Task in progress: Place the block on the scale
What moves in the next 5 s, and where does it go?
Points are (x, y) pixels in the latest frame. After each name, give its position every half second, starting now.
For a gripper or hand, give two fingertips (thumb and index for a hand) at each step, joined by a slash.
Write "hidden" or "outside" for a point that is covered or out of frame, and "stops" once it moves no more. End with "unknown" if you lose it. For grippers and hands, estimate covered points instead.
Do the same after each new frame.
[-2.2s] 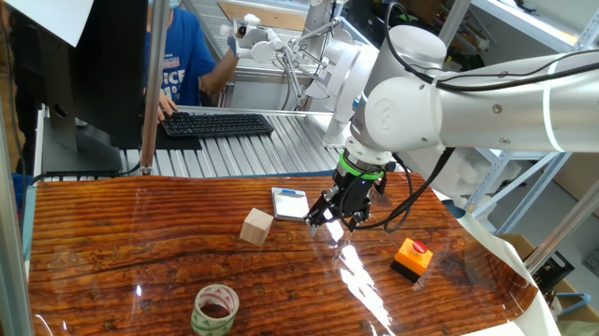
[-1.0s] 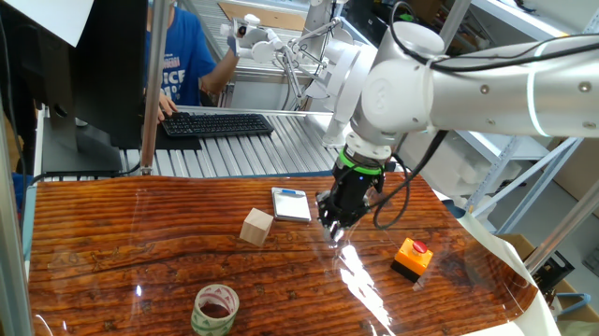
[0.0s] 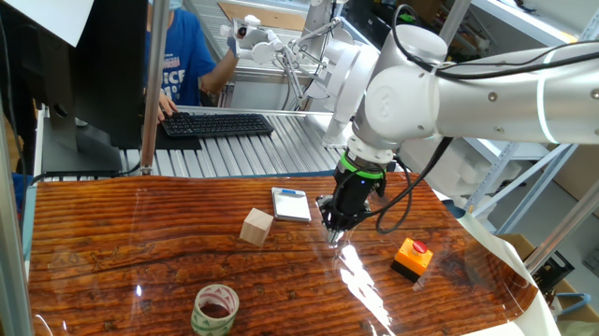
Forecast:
gloved human hand on the right: (236, 31)/(235, 20) (234, 30)/(233, 18) (230, 26)/(227, 15) (227, 24)/(224, 13) (224, 21)/(221, 10) (221, 20)/(218, 8) (219, 21)/(216, 10) (217, 21)/(213, 11) (220, 20)/(217, 11) (226, 22)/(224, 13) (243, 33)/(241, 21)
gripper: (329, 241)/(329, 241) (324, 239)/(324, 239) (308, 227)/(308, 227) (302, 215)/(302, 215) (293, 208)/(293, 208) (284, 203)/(284, 203) (276, 204)/(276, 204) stops

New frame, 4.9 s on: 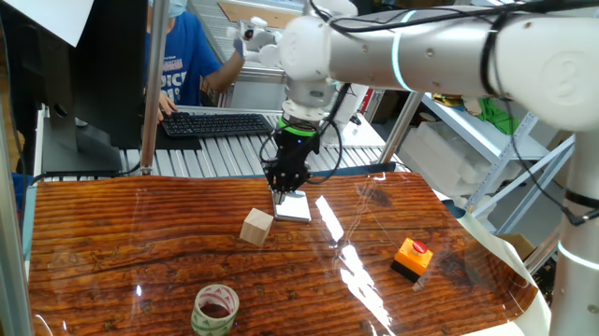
gloved human hand on the right: (242, 33)/(241, 21) (243, 33)/(241, 21) (241, 32)/(239, 21) (236, 32)/(235, 21) (240, 35)/(238, 24) (241, 36)/(238, 26) (238, 37)/(235, 27) (235, 39)/(232, 28) stops
gripper: (276, 204)/(276, 204) (275, 204)/(275, 204) (268, 200)/(268, 200) (258, 193)/(258, 193) (267, 197)/(267, 197) (270, 199)/(270, 199) (264, 206)/(264, 206) (256, 209)/(256, 209) (257, 210)/(257, 210) (253, 209)/(260, 211) (250, 209)/(263, 214)

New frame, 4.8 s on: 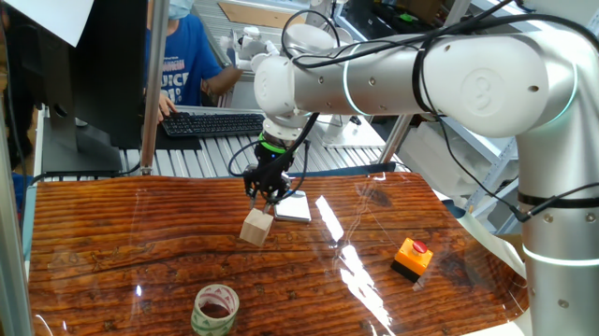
wooden block: (256, 227) (256, 227) (256, 227) (256, 227) (256, 227) (256, 227) (255, 227) (256, 225) (259, 221) (263, 213) (269, 203)
gripper: (253, 210)/(260, 212) (249, 209)/(264, 215) (246, 211)/(266, 220) (243, 210)/(271, 221) (243, 213)/(270, 225) (242, 217)/(269, 229) (245, 220)/(267, 228) (246, 220)/(266, 228) (249, 215)/(269, 222) (251, 211)/(272, 216) (257, 199)/(277, 202)

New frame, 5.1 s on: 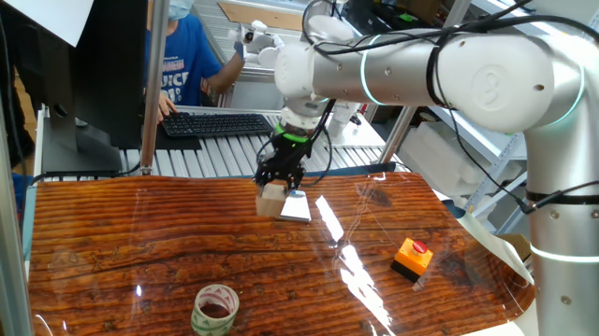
wooden block: (271, 200) (280, 189) (292, 191) (294, 187) (295, 186) (293, 190) (292, 192) stops
gripper: (259, 197)/(280, 200) (271, 185)/(290, 187) (280, 188)/(299, 189) (284, 183)/(303, 185) (285, 182)/(304, 185) (283, 187)/(301, 190) (282, 188)/(301, 191) (282, 189)/(301, 192) (282, 190)/(300, 193) (282, 190)/(301, 194) (278, 187)/(306, 193)

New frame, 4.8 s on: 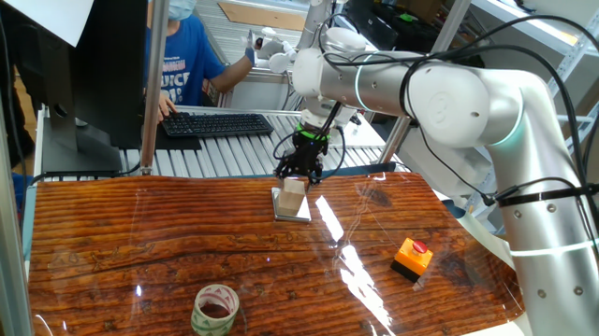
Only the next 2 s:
human hand on the left: (178, 112)/(168, 115) (178, 112)/(168, 115) (178, 112)/(168, 115) (177, 105)/(171, 107) (220, 103)/(227, 108)
gloved human hand on the right: (253, 41)/(251, 31) (253, 38)/(252, 27) (254, 31)/(252, 19) (250, 29)/(248, 18) (247, 30)/(246, 18)
gripper: (281, 190)/(302, 194) (278, 183)/(310, 188) (282, 172)/(311, 177) (281, 180)/(299, 183) (282, 192)/(282, 192)

